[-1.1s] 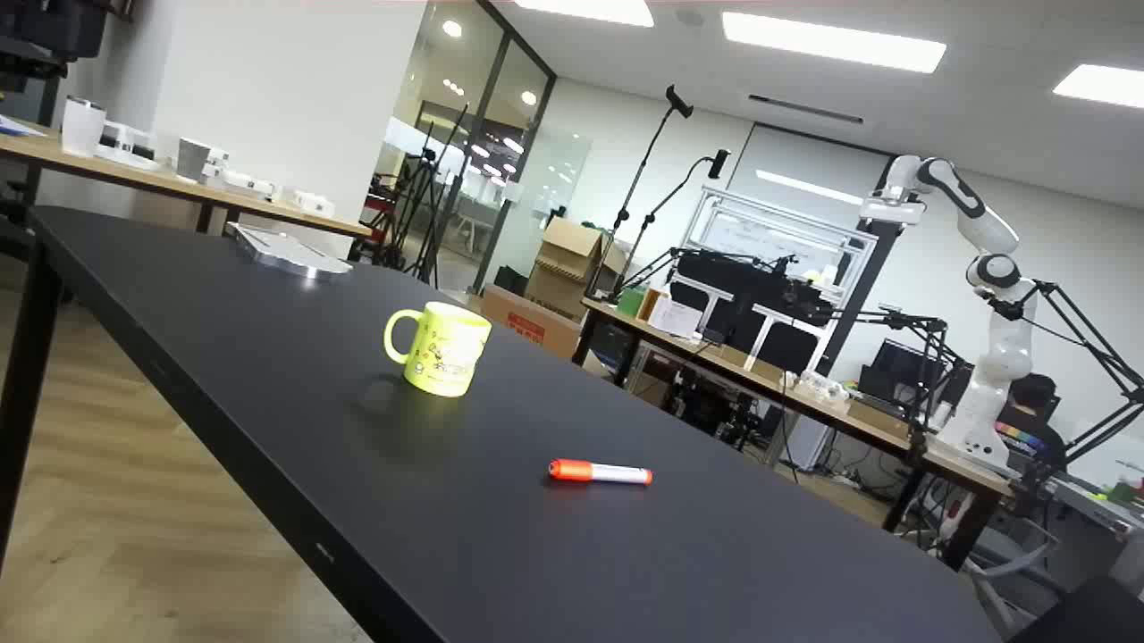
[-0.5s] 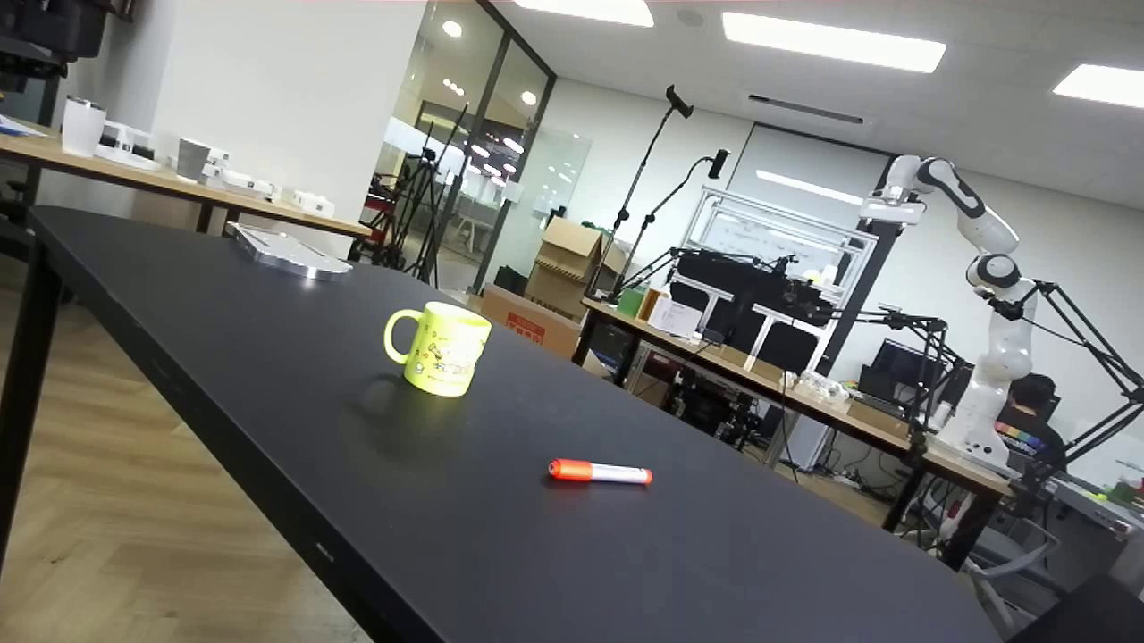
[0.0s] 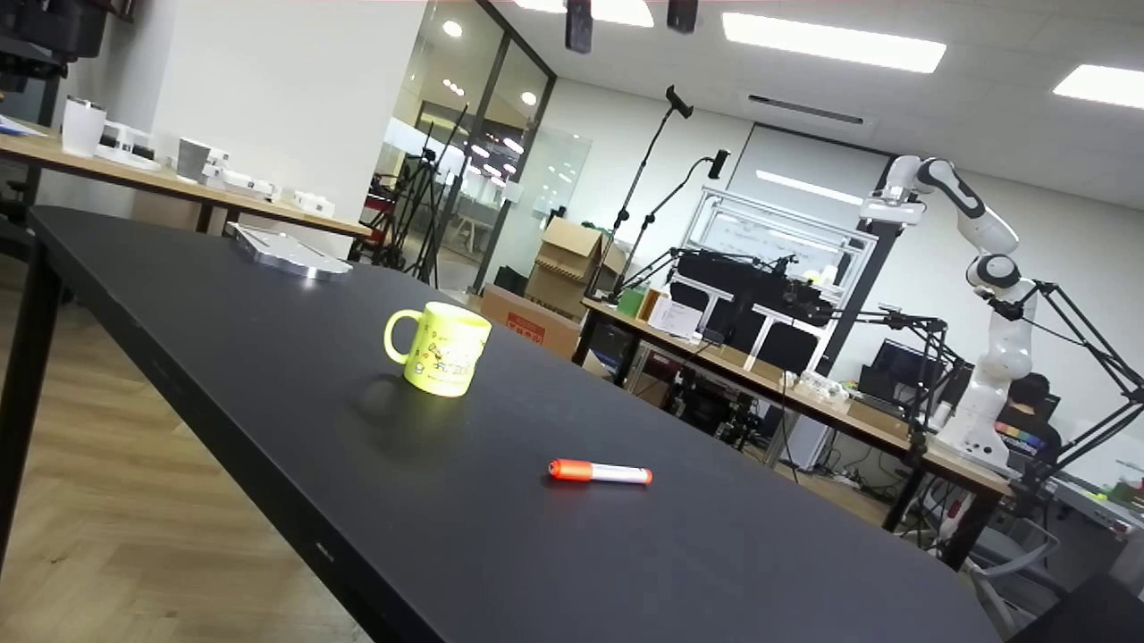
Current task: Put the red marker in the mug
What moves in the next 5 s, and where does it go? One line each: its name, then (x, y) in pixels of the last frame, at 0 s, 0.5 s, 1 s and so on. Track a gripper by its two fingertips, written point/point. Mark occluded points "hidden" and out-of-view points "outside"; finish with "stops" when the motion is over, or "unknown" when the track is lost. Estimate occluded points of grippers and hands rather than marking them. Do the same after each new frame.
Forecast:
red and white marker: (601, 473) (601, 473) (601, 473) (601, 473) (601, 473) (601, 473) (600, 472) (584, 448) (555, 391) (533, 315) (503, 290)
black two-finger robot gripper: (577, 50)/(681, 30) (614, 235)/(687, 254) (626, 363)/(674, 391) (596, 409)/(635, 448) (572, 430)/(608, 471) (563, 446)/(598, 485) (558, 461)/(578, 484) (546, 441)/(552, 452) (519, 373)/(524, 385) (501, 282)/(503, 293) (480, 253)/(479, 261)

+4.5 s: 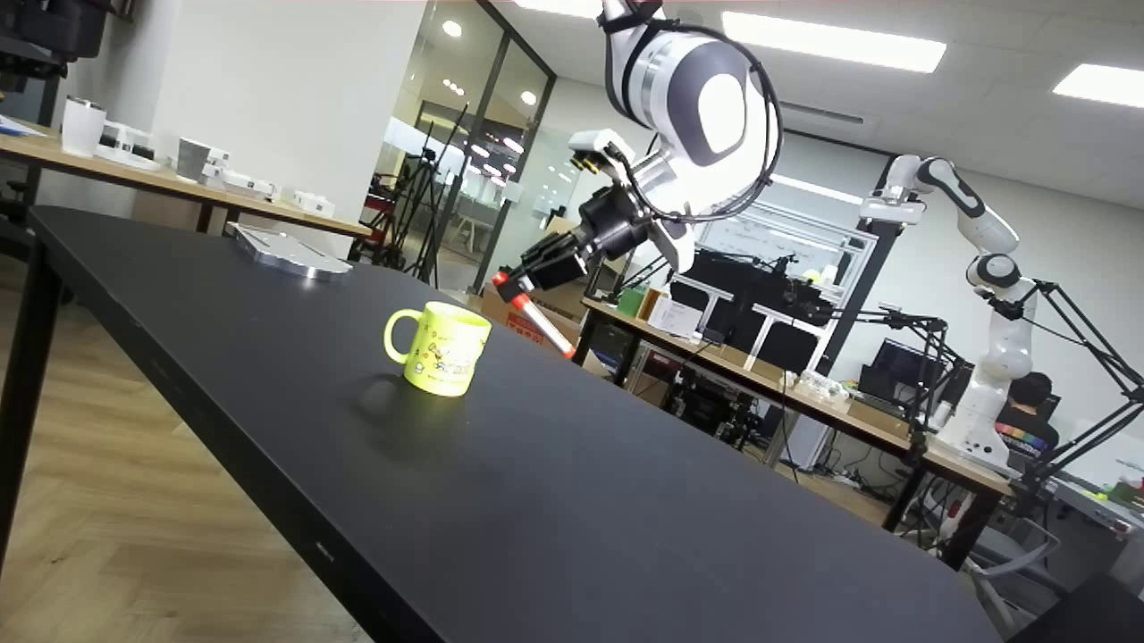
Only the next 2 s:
red and white marker: (534, 316) (505, 292) (476, 268) (454, 285) (434, 309)
black two-finger robot gripper: (502, 284)/(504, 295) (481, 255)/(481, 263) (460, 225)/(457, 231) (440, 244)/(437, 248) (420, 270)/(417, 273)

